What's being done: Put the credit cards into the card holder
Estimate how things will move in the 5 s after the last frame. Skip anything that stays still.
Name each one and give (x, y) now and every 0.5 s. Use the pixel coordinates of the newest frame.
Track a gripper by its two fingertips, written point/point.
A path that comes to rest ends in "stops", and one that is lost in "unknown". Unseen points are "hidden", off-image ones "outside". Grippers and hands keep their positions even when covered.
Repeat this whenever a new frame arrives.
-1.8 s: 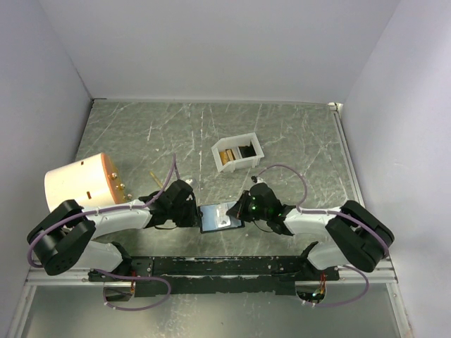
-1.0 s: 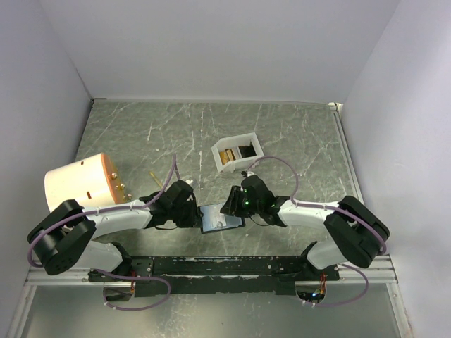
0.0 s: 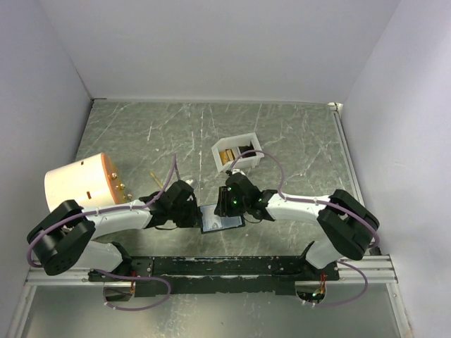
robot's left gripper: (201, 225)/(202, 225) (192, 219)/(204, 219) (180, 192)/(201, 194) (167, 190)/(190, 192) (163, 189)/(186, 192) stops
robot's right gripper: (215, 212)/(223, 211) (219, 201)/(228, 200) (223, 146)/(237, 143) (222, 148)/(236, 143) (225, 155)/(238, 149) (235, 151)/(245, 145) (242, 146)/(249, 143) (246, 146)/(249, 144) (248, 145)/(250, 143) (247, 142)/(249, 141) (245, 145)/(249, 143)

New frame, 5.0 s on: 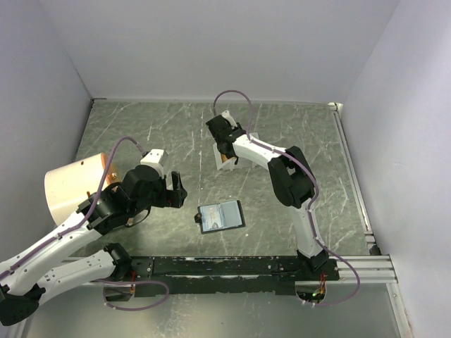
black credit card: hidden hidden hidden hidden (237, 146) (231, 158) (222, 170) (221, 173) (215, 182) (211, 202) (213, 213)
robot's left gripper: (163, 190)/(186, 192) (163, 190)/(186, 192) (163, 190)/(186, 192) (163, 190)/(186, 192) (175, 194)/(195, 194) (197, 191)/(212, 188) (211, 184)/(221, 179) (217, 180)/(217, 180) (212, 187)/(212, 187) (207, 205)/(207, 205) (208, 217)/(208, 217)
robot's right gripper: (245, 145)/(250, 143) (249, 144)/(251, 143) (249, 143)/(250, 143) (246, 140)/(247, 139) (241, 137)/(242, 137) (234, 149)/(235, 149) (229, 163)/(229, 163) (228, 165)/(228, 165) (227, 173)/(231, 174) (233, 189)/(242, 190) (231, 208)/(240, 207)

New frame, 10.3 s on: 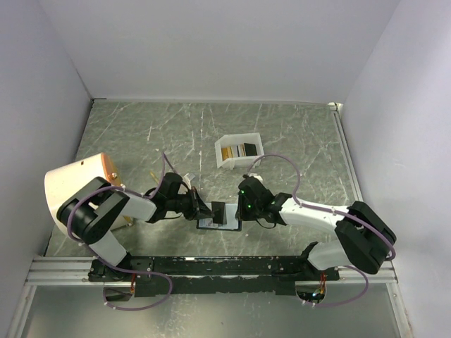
black credit card: (218, 213) (218, 215) (219, 215) (219, 214) (218, 214) (218, 214) (218, 214) (219, 215) (224, 215) (227, 216) (229, 216)
robot's left gripper: (214, 215)/(214, 215) (212, 218)/(212, 218) (214, 219)/(214, 219) (213, 217)/(216, 215) (210, 215)/(215, 212) (215, 218)/(219, 216) (213, 210)/(221, 207) (211, 213)/(220, 209) (217, 215)/(225, 212) (222, 216)/(230, 213) (219, 211)/(229, 208)

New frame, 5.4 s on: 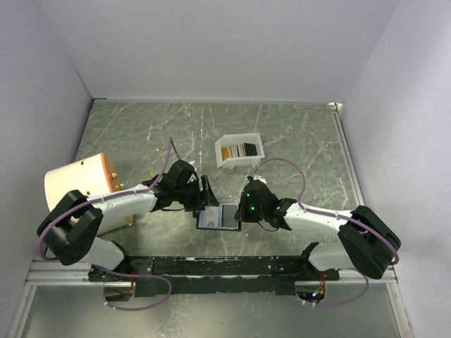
white credit card: (210, 216) (213, 216) (215, 216) (219, 215) (225, 215) (229, 215) stops
robot's left gripper: (205, 208)/(219, 204) (201, 211)/(216, 207) (204, 213)/(218, 208) (212, 211)/(224, 205) (219, 210)/(230, 204) (227, 207)/(237, 201) (216, 196)/(231, 193) (186, 186)/(206, 188) (168, 181)/(191, 184) stops
robot's right gripper: (235, 216)/(238, 216) (236, 216)/(239, 216) (236, 216)/(239, 216) (235, 216)/(238, 216) (234, 216)/(240, 216) (243, 203)/(252, 204) (245, 182)/(256, 183) (229, 145)/(246, 143) (233, 158)/(247, 153) (228, 153)/(246, 145) (229, 162)/(248, 152)

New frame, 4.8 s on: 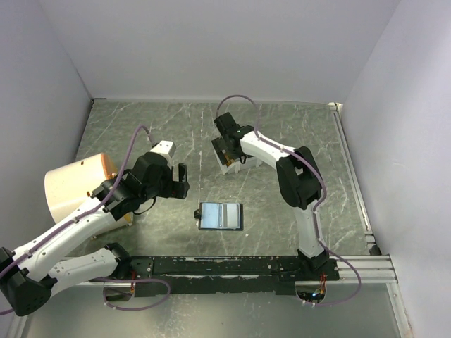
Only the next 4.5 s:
robot's right gripper: (227, 161)/(246, 152) (235, 157)/(251, 148) (243, 152)/(251, 148) (245, 153)/(253, 148) (247, 153)/(257, 148) (249, 153)/(259, 148) (251, 151)/(258, 147) stops

